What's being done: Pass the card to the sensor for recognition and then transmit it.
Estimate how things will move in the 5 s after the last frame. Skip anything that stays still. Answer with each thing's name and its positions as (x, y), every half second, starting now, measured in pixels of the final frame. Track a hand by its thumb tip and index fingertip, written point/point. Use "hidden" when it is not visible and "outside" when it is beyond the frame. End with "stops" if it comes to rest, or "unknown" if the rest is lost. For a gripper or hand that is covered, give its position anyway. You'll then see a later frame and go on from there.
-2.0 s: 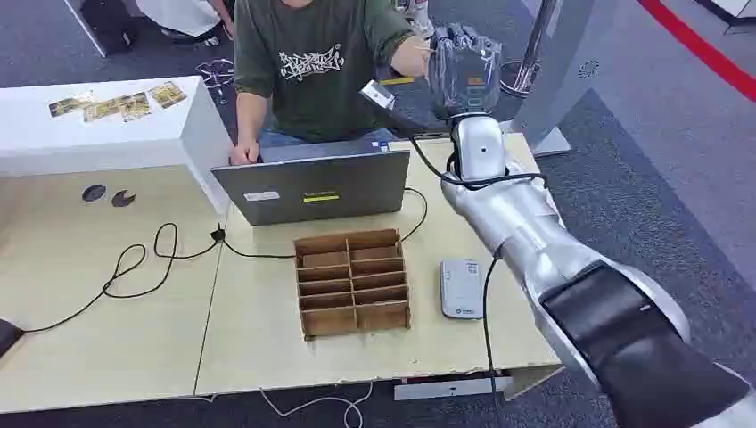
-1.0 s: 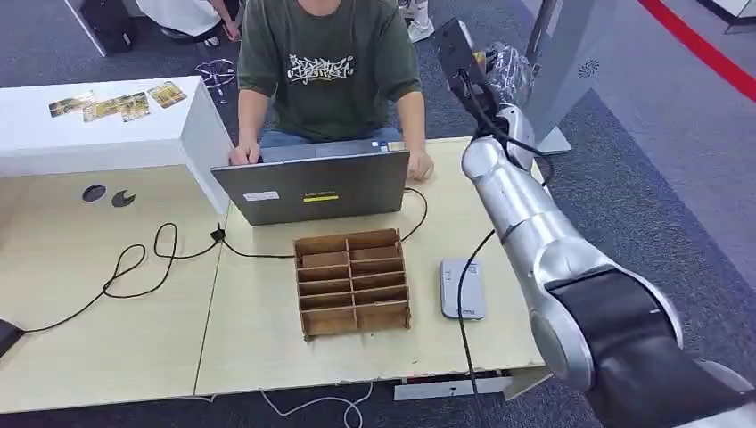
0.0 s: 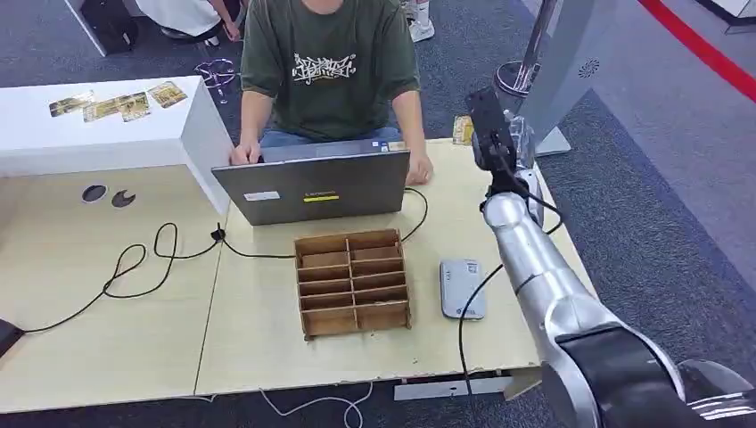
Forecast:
gold card: (470, 130) (478, 177) (488, 219) (487, 268) (485, 288) (478, 290) (470, 285) (470, 278) (491, 252) (491, 224) (485, 196)
robot hand: (480, 135)/(484, 124) (488, 182)/(494, 173) (496, 222)/(502, 213) (495, 273)/(501, 264) (494, 293)/(500, 285) (488, 294)/(494, 285) (482, 288)/(488, 280) (481, 283)/(488, 273) (499, 257)/(509, 248) (498, 229)/(508, 219) (492, 202)/(500, 191)
human hand on the right: (411, 174)/(409, 183) (411, 176)/(409, 186) (412, 179)/(409, 188) (412, 179)/(409, 188) (412, 179)/(409, 188) (412, 179)/(409, 188) (411, 179)/(408, 188) (411, 179)/(408, 188) (411, 179)/(408, 188) (417, 169)/(418, 178) (424, 157)/(430, 166)

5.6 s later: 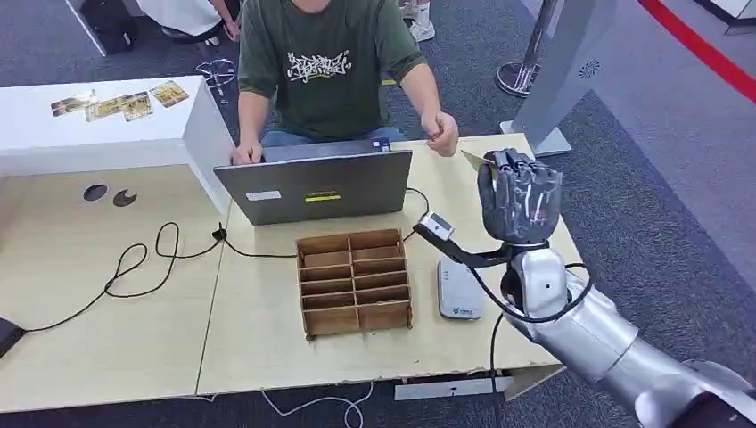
gold card: (478, 162) (421, 101) (412, 37) (408, 25) (402, 34) (250, 52) (172, 91) stops
robot hand: (484, 169)/(490, 156) (425, 109)/(432, 96) (415, 46)/(421, 31) (409, 38)/(417, 18) (407, 48)/(414, 8) (405, 76)/(415, 1) (412, 83)/(439, 3) (427, 102)/(467, 23) (430, 129)/(475, 56) (442, 168)/(483, 98) (461, 208)/(502, 144)
human hand on the right: (432, 143)/(444, 151) (420, 103)/(425, 112) (403, 47)/(411, 54) (402, 35)/(409, 42) (403, 36)/(409, 43) (267, 49)/(269, 57) (214, 90)/(215, 100) (326, 122)/(315, 139) (346, 131)/(336, 151) (343, 135)/(334, 153) (340, 129)/(341, 143)

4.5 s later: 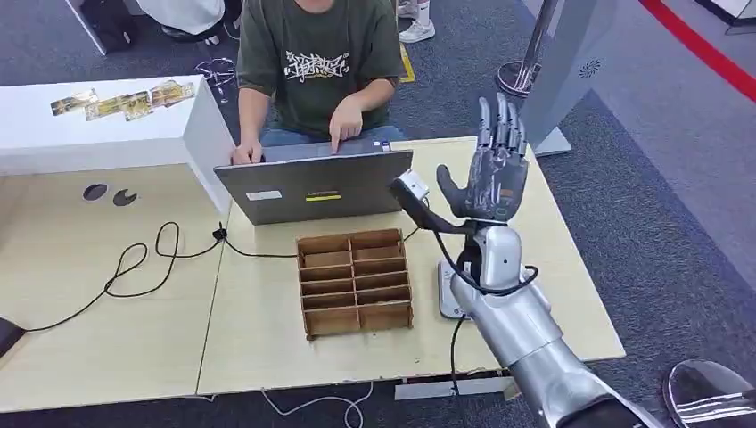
robot hand: (442, 168)/(483, 98) (461, 208)/(502, 144) (470, 241)/(512, 179) (467, 282)/(496, 217) (475, 312)/(495, 244) (472, 322)/(486, 253) (446, 331)/(456, 260) (431, 333)/(446, 261) (411, 333)/(430, 255) (395, 328)/(414, 253) (390, 322)/(407, 255)
human hand on the right: (343, 135)/(334, 153) (340, 129)/(341, 143) (377, 139)/(383, 148) (387, 142)/(393, 150) stops

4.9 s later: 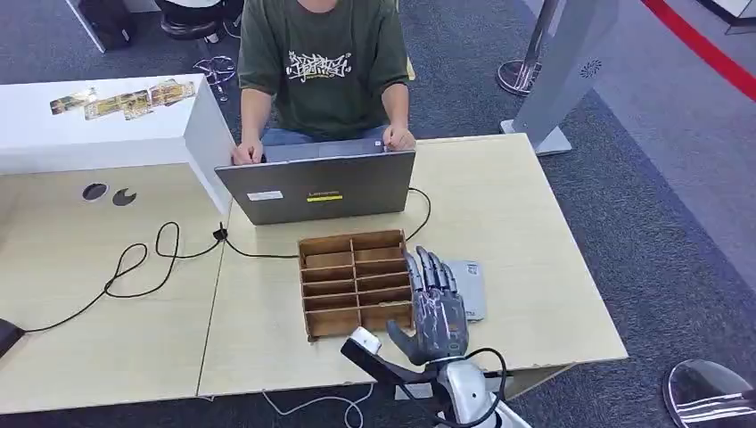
robot hand: (390, 322)/(408, 254) (390, 326)/(405, 259) (391, 330)/(403, 263) (389, 331)/(398, 262) (386, 332)/(389, 265) (387, 326)/(390, 261) (392, 327)/(394, 261) (397, 328)/(398, 261) (399, 329)/(400, 263) (393, 333)/(390, 270) (393, 325)/(391, 280)

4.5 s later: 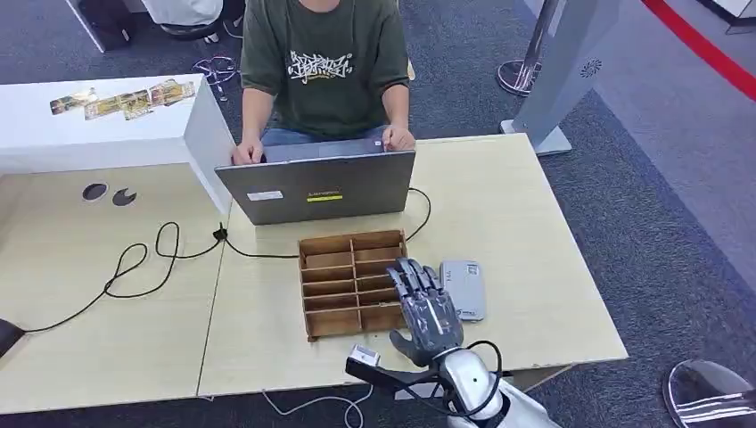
gold card: (390, 303) (392, 304) (394, 305) (397, 307) (397, 302) (419, 288) (469, 267) (514, 263) (534, 250) (528, 210) (488, 139)
robot hand: (393, 333)/(390, 270) (393, 325)/(391, 280) (393, 317)/(393, 291) (392, 312)/(393, 299) (392, 308)/(395, 295) (414, 293)/(420, 281) (465, 268)/(475, 258) (508, 261)/(524, 252) (528, 247)/(544, 240) (524, 206)/(539, 199) (482, 136)/(498, 127)
human hand on the right: (385, 142)/(391, 149) outside outside outside outside (394, 153)/(403, 163) (408, 165)/(412, 177) (412, 160)/(415, 172) (416, 142)/(422, 152) (425, 125)/(432, 132) (425, 100)/(434, 106)

